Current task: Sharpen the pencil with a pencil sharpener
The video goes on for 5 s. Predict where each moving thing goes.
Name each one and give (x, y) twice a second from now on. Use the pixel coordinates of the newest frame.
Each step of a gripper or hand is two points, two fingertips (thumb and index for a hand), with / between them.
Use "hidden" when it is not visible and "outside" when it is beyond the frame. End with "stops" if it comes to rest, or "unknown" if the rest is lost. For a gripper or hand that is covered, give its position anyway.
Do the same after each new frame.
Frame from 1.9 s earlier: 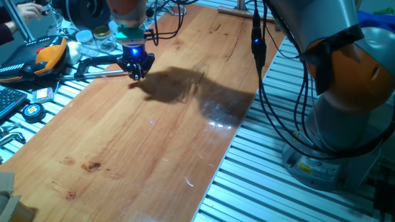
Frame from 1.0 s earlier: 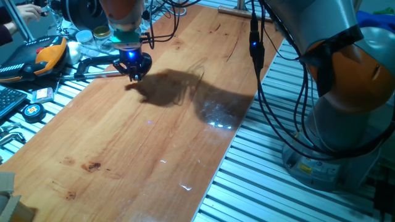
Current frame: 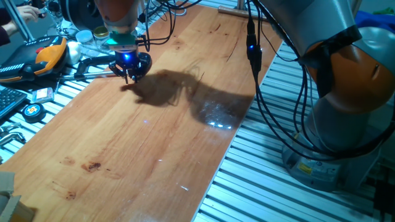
pencil sharpener crank handle: (131, 75) (130, 75) (129, 75) (128, 75) (126, 74) (125, 72) (125, 71) (125, 69) (126, 68) stops
human hand on the left: (35, 17)/(39, 12) (34, 17)/(39, 12) (34, 17)/(38, 12) (32, 17)/(37, 12) (31, 16)/(36, 11) (30, 14)/(34, 9) (29, 12)/(34, 7) (29, 10)/(33, 5) (29, 9)/(34, 3) stops
gripper: (127, 81)/(134, 81) (125, 81)/(132, 80) (124, 81)/(131, 80) (121, 80)/(129, 80) (121, 80)/(124, 79) (120, 76)/(123, 76) (119, 73)/(122, 73) (120, 71)/(123, 70) (121, 69)/(124, 68) (123, 67)/(126, 67) (125, 67)/(130, 66)

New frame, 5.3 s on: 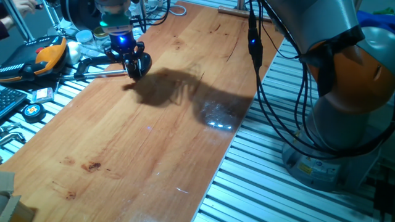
pencil sharpener crank handle: (130, 67) (131, 67) (132, 68) (133, 68) (134, 70) (135, 72) (135, 73) stops
human hand on the left: (33, 8)/(38, 2) (35, 9)/(39, 2) (36, 9)/(40, 3) (37, 10)/(41, 4) (39, 11)/(43, 5) (40, 13)/(44, 7) stops
gripper: (124, 68)/(132, 66) (127, 68)/(135, 67) (129, 68)/(137, 67) (132, 70)/(139, 69) (134, 72)/(142, 71) (136, 75)/(143, 75) (134, 76)/(142, 76) (132, 78)/(139, 78) (131, 80)/(138, 79) (133, 79)/(138, 79) (135, 78)/(135, 78)

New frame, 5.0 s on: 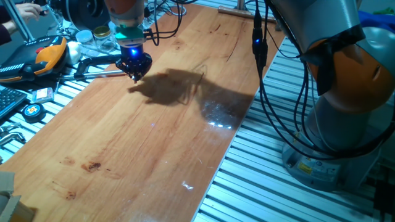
human hand on the left: (38, 15)/(42, 9) (38, 15)/(42, 9) (38, 17)/(43, 11) (38, 19)/(43, 13) (36, 22)/(41, 16) (26, 28)/(26, 20) (18, 39)/(15, 30) outside outside outside outside
gripper: (135, 78)/(135, 78) (135, 78)/(135, 78) (135, 78)/(135, 78) (135, 78)/(135, 78) (135, 78)/(135, 78) (135, 76)/(135, 76) (135, 68)/(135, 68) (130, 59)/(130, 59) (125, 47)/(125, 47) stops

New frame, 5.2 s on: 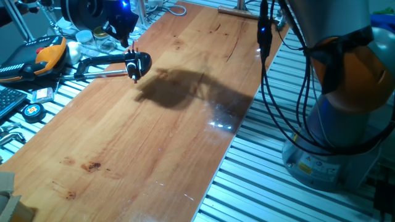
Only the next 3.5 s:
gripper: (124, 45)/(124, 45) (124, 45)/(124, 45) (129, 44)/(129, 44) (136, 50)/(136, 50) (141, 51)/(141, 51) stops

